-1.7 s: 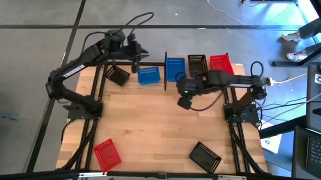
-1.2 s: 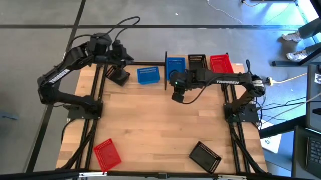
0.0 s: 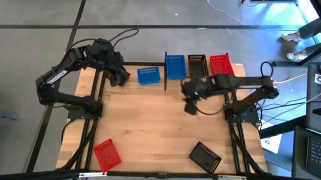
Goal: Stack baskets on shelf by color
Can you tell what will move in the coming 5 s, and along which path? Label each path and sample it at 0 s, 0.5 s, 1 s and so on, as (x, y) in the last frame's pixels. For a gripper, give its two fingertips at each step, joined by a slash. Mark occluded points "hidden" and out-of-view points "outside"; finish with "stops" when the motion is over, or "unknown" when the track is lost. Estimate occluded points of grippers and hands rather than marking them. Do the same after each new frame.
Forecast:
black basket: (205, 157) (205, 157) (205, 157) (205, 157) (205, 157) (203, 157) (197, 148) (196, 108) (199, 71) (199, 69) (198, 68)
robot's left gripper: (126, 71)/(127, 73) (129, 79)/(129, 80) (130, 83)/(130, 85) (130, 86)/(130, 87) (130, 86)/(130, 88) (130, 86)/(130, 88) (130, 84)/(130, 86) (130, 82)/(130, 84) (136, 78)/(136, 80) (139, 72)/(139, 74) (138, 69)/(139, 71)
robot's right gripper: (182, 100)/(183, 96) (206, 134)/(208, 130) (203, 146)/(205, 144) (205, 147)/(207, 145) (202, 149)/(204, 146) (200, 144)/(200, 143) (197, 139)/(197, 139) (199, 94)/(199, 94) (206, 58)/(207, 58) (203, 53)/(203, 53) (202, 53)/(203, 53)

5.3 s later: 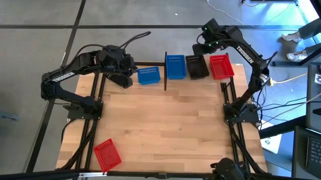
robot's left gripper: (138, 68)/(138, 70) (127, 65)/(129, 66) (121, 80)/(123, 80) (131, 75)/(133, 77) (135, 78)/(136, 79) (144, 84)/(144, 87) (143, 82)/(143, 85) stops
robot's right gripper: (201, 52)/(203, 52) (197, 45)/(199, 44) (188, 52)/(190, 50) stops

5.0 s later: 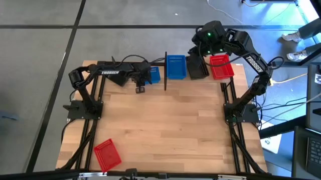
blue basket: (148, 75) (148, 75) (137, 59) (143, 64) (146, 70) (146, 74) (144, 75) (141, 72) (142, 75) (144, 77) (145, 78)
robot's left gripper: (144, 82)/(144, 84) (142, 82)/(142, 82) (135, 72)/(135, 72) (136, 72)/(136, 72) (139, 81)/(139, 81) (135, 84)/(135, 84) (135, 83)/(135, 83) (133, 80)/(133, 80) (134, 83)/(134, 83) (136, 85)/(136, 85) (137, 85)/(137, 85)
robot's right gripper: (188, 53)/(189, 51) (188, 53)/(189, 51) (188, 53)/(189, 51) (181, 68)/(181, 65) (165, 79)/(164, 77) (159, 74)/(158, 71) (157, 76)/(157, 75) (158, 74)/(158, 70) (153, 72)/(154, 67) (152, 72)/(153, 68) (152, 70)/(152, 70)

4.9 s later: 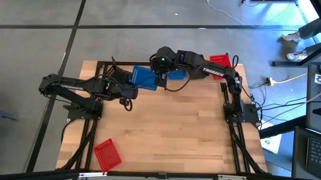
blue basket: (145, 78) (146, 78) (148, 77) (153, 65) (170, 57) (176, 57) (176, 56) (177, 59) (177, 61) (176, 65) (176, 66)
robot's left gripper: (136, 85)/(136, 85) (138, 82)/(138, 85) (140, 86)/(140, 88) (136, 80)/(136, 83) (127, 74)/(128, 77) (129, 78)/(130, 81) stops
robot's right gripper: (152, 70)/(152, 70) (153, 71)/(153, 70) (155, 70)/(155, 70) (161, 61)/(161, 61) (182, 55)/(182, 55) (186, 58)/(186, 58) (185, 58)/(186, 58) (185, 57)/(186, 58) (185, 57)/(187, 57) (182, 57)/(184, 58) (181, 58)/(183, 57)

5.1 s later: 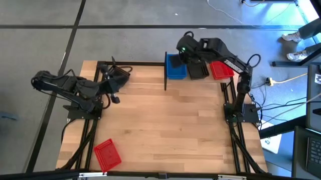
red basket: (107, 156) (107, 156) (107, 156) (107, 156) (107, 156) (107, 156) (107, 156) (107, 155) (106, 155) (105, 154) (115, 141)
robot's left gripper: (126, 76)/(127, 79) (115, 86)/(116, 89) (114, 100)/(115, 102) (111, 121)/(111, 123) (106, 138)/(107, 140) (104, 142)/(105, 145) (107, 140)/(108, 143) (105, 139)/(107, 141) (104, 137)/(105, 139) (105, 138)/(105, 140) (113, 126)/(113, 126)
robot's right gripper: (179, 59)/(181, 59) (171, 79)/(172, 76) (177, 95)/(177, 92) (184, 92)/(184, 89) (187, 104)/(186, 101) stops

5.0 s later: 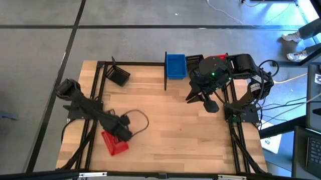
red basket: (115, 141) (137, 103) (146, 78) (148, 77) (150, 76) (151, 77) (152, 79) (152, 81) stops
robot's left gripper: (113, 126)/(113, 126) (130, 92)/(130, 92) (135, 68)/(135, 68) (139, 63)/(139, 63) (144, 64)/(144, 64) (146, 68)/(146, 68) (147, 69)/(147, 69) (146, 67)/(148, 69) (147, 74)/(149, 77) stops
robot's right gripper: (187, 104)/(186, 101) (183, 95)/(183, 93) (167, 89)/(168, 82) (157, 81)/(159, 75) (158, 81)/(160, 75) (160, 77)/(162, 72) (161, 74)/(161, 74) stops

